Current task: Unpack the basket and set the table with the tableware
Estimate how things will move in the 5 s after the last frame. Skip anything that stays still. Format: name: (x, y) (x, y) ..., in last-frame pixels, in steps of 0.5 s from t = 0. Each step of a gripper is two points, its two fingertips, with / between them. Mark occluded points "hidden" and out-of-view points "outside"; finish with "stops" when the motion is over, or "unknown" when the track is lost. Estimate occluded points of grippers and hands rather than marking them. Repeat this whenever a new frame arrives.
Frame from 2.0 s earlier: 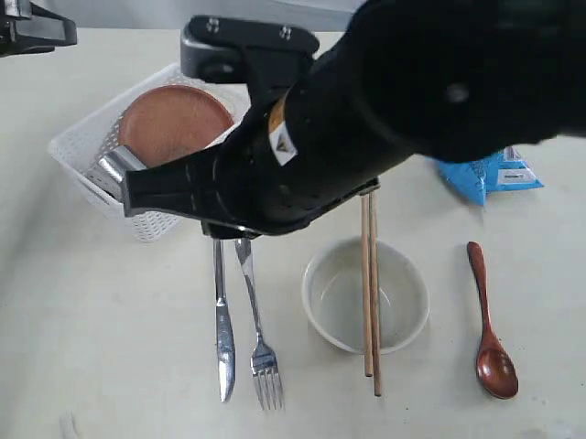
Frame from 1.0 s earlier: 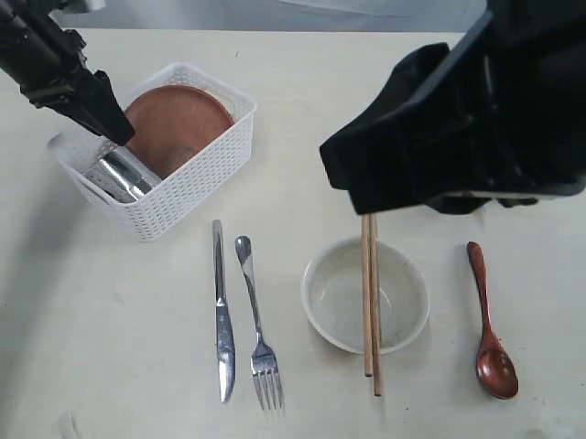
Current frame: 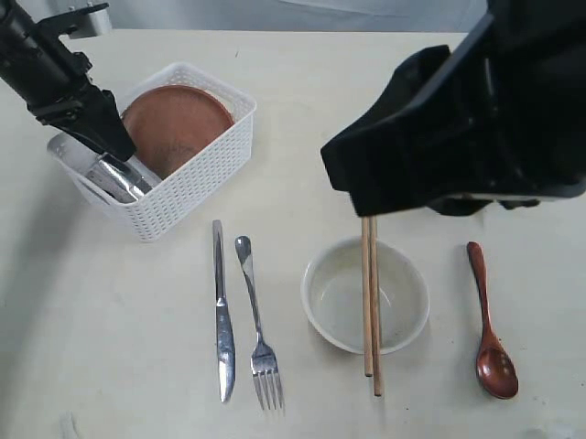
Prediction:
steel cup: (123, 177) (123, 177) (120, 172) (118, 135) (184, 148) (266, 176) (271, 185) stops
robot's left gripper: (108, 151)/(130, 159) (119, 163)/(139, 168) (136, 166)/(137, 166) (131, 131)/(132, 132) (211, 90)/(212, 92) (282, 180)/(283, 182) (283, 190)/(289, 203) (285, 154)/(304, 185) (169, 89)/(211, 92) (142, 118)/(183, 108) (106, 127)/(148, 117)
robot's right gripper: (324, 168)/(360, 153) (325, 167)/(361, 151) (322, 163)/(358, 148) (322, 163)/(358, 148) (501, 75)/(535, 62) outside outside stops

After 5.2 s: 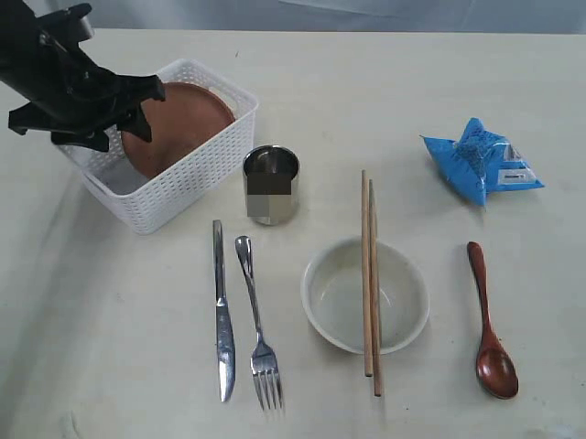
brown round plate: (178, 132) (179, 132) (180, 133) (185, 132) (188, 125) (180, 37) (258, 24) (327, 29) (359, 62) (360, 96) (356, 115)
white plastic basket: (156, 145) (157, 145) (158, 145) (164, 143) (168, 143) (170, 140) (170, 140) (170, 140) (170, 140) (170, 140) (164, 138)
robot's left gripper: (109, 145)/(151, 136) (113, 147)/(154, 137) (120, 152)/(159, 142) (138, 149)/(149, 146) (138, 120)/(144, 118) (122, 27)/(129, 24) outside (270, 29)/(276, 26) (315, 50)/(320, 49) (309, 94)/(314, 93) (309, 113)/(314, 112)

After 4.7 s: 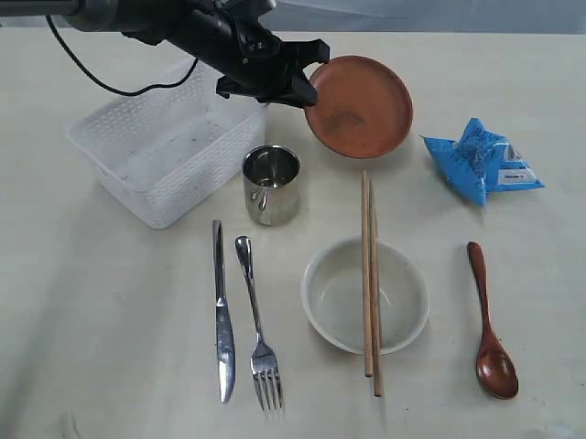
brown round plate: (358, 107) (354, 120) (358, 133) (360, 141) (362, 144) (367, 143) (371, 142) (373, 141) (379, 139) (377, 138) (374, 137)
robot's left gripper: (310, 103)/(315, 102) (309, 113)/(314, 112) (312, 124)/(317, 123) (314, 132)/(319, 131) (315, 135)/(320, 134) (321, 133)/(326, 132) (324, 132)/(329, 131) (324, 132)/(329, 131) (330, 131)/(335, 130) stops
robot's right gripper: outside outside outside outside outside (447, 248)/(447, 248) (483, 118)/(483, 118) (480, 108)/(480, 109) (419, 119)/(454, 132) (402, 127)/(424, 139) (405, 131)/(416, 138)

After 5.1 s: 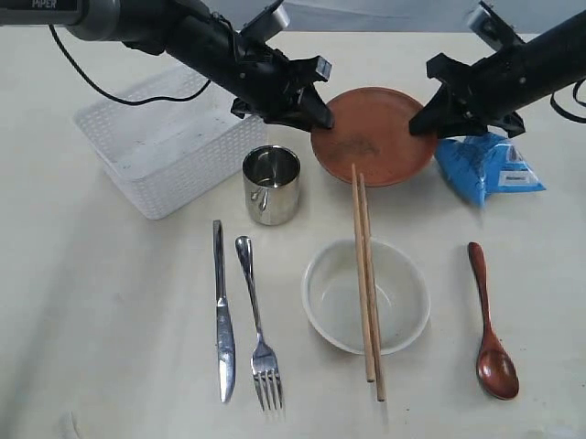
brown round plate: (374, 137) (363, 118) (373, 130) (353, 147) (360, 160) stops
blue snack bag: (483, 164) (483, 164) (481, 166) (475, 174) (480, 182) (480, 187) (480, 185) (480, 177) (456, 143) (373, 146) (368, 161)
wooden chopstick: (362, 273) (347, 275) stops
robot's left gripper: (326, 130)/(340, 125) (315, 105)/(340, 93) (308, 80)/(328, 61) outside outside outside (225, 23)/(225, 23) outside outside stops
robot's right gripper: (404, 131)/(414, 137) (400, 115)/(408, 122) (407, 129)/(414, 132) (392, 141)/(399, 145) (394, 151)/(413, 160) (391, 126)/(425, 141) (454, 130)/(499, 135) (471, 169)/(483, 170) (445, 107)/(446, 107) (363, 128)/(367, 128) (343, 124)/(380, 125)

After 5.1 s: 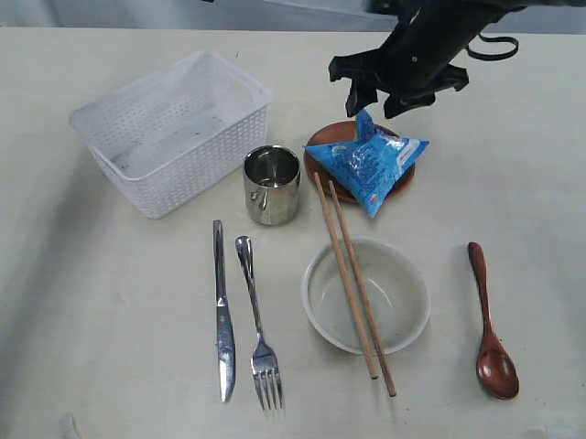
robot's left gripper: outside outside outside (218, 86)/(218, 86) (147, 37)/(147, 37) outside outside outside stops
robot's right gripper: (344, 110)/(382, 112) (368, 117)/(368, 117) (357, 140)/(358, 140) (361, 75)/(362, 75) (406, 180)/(407, 179) (397, 249)/(423, 239) (334, 298)/(385, 273) (330, 305)/(378, 282) (328, 301)/(373, 286) (338, 312)/(354, 307) (351, 318)/(367, 314)

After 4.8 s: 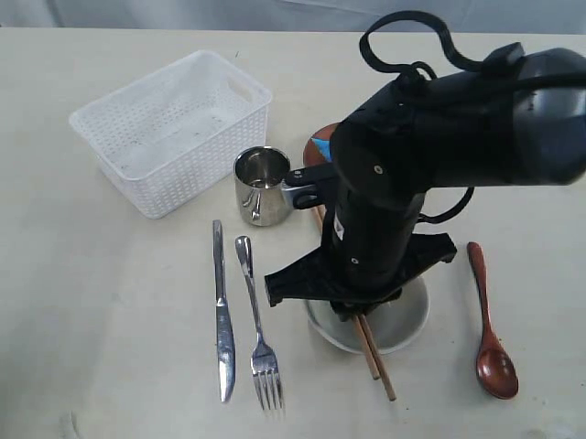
wooden chopstick: (341, 276) (363, 284) (355, 273) stops
wooden chopstick: (353, 294) (371, 301) (363, 292) stops
robot's right gripper: (340, 313)/(356, 309) (353, 319)/(370, 317) (347, 309)/(364, 309) (340, 307)/(371, 307) (339, 294)/(371, 295) (348, 274)/(380, 275) (400, 273)/(430, 253) (424, 393)/(424, 393) outside outside (364, 423)/(364, 423)

